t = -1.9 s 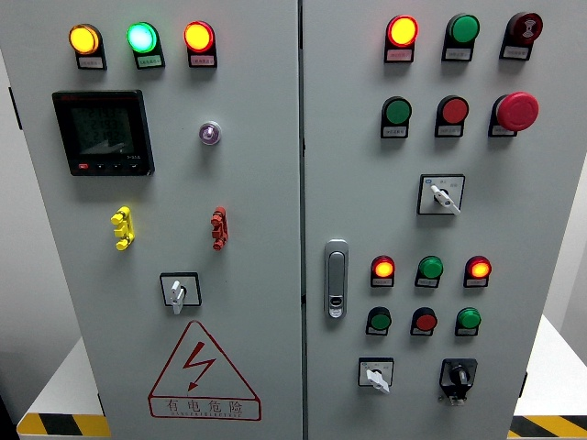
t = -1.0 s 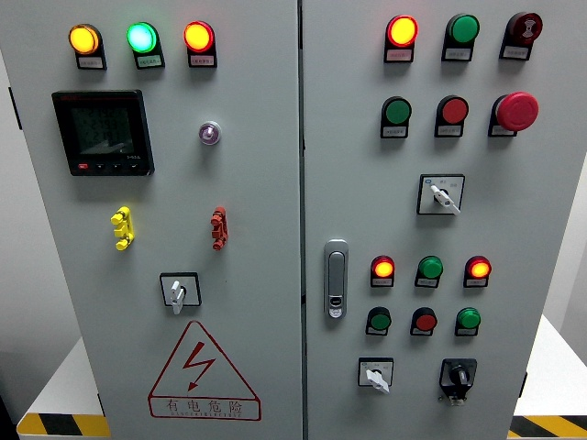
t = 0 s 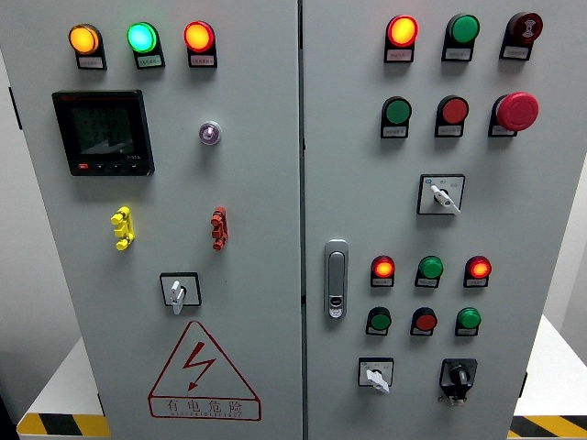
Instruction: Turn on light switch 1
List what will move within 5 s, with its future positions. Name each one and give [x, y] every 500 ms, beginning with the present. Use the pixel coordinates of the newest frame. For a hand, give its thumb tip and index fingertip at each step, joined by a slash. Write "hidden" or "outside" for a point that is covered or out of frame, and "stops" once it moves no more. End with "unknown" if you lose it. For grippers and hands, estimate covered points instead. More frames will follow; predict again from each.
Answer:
grey five-fingered robot hand: outside outside outside outside outside [141, 388]/[160, 410] [160, 347]/[171, 372] [167, 325]/[169, 336] [176, 316]/[168, 314] [180, 314]/[170, 311] [178, 305]/[168, 304]

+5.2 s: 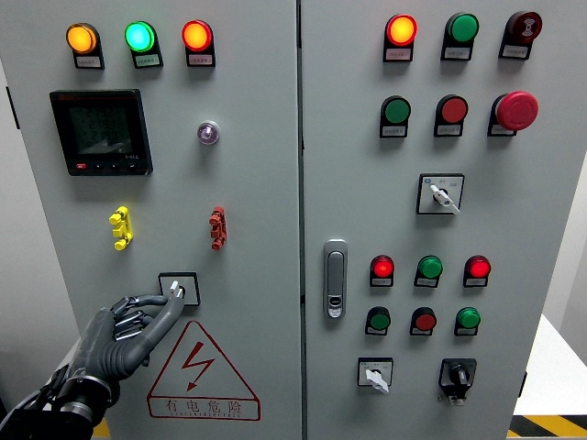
grey five-fingered robot hand: [178, 301]/[167, 301] [179, 300]/[168, 304] [181, 296]/[168, 303] [183, 293]/[169, 303] [185, 291]/[170, 302] [186, 288]/[170, 300] [187, 286]/[171, 299] [186, 285]/[171, 300] [183, 284]/[171, 301] stops

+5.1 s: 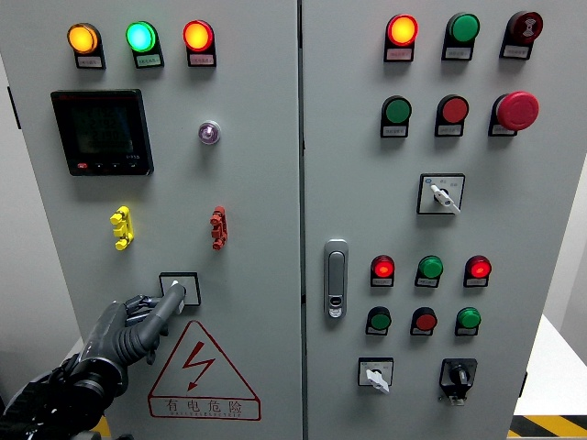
grey five-fingered robot hand: [180, 287]/[172, 303] [181, 285]/[172, 301] [181, 285]/[172, 301] [181, 285]/[172, 301] [178, 285]/[172, 301] [173, 286]/[174, 302] [172, 285]/[173, 302] [179, 288]/[170, 305] [182, 301]/[165, 319] [165, 327]/[158, 341] [135, 385]/[152, 391]

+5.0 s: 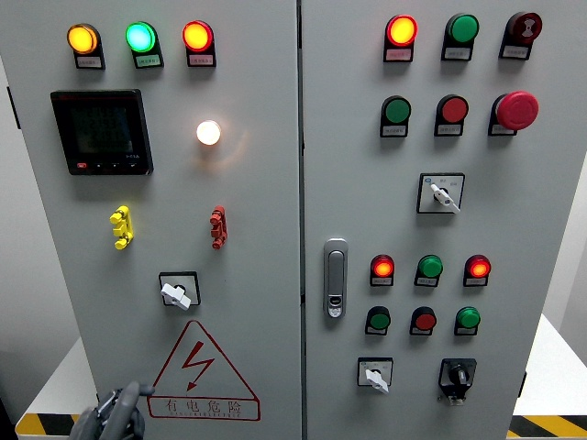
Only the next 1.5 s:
robot's left hand: [134, 416] outside outside outside

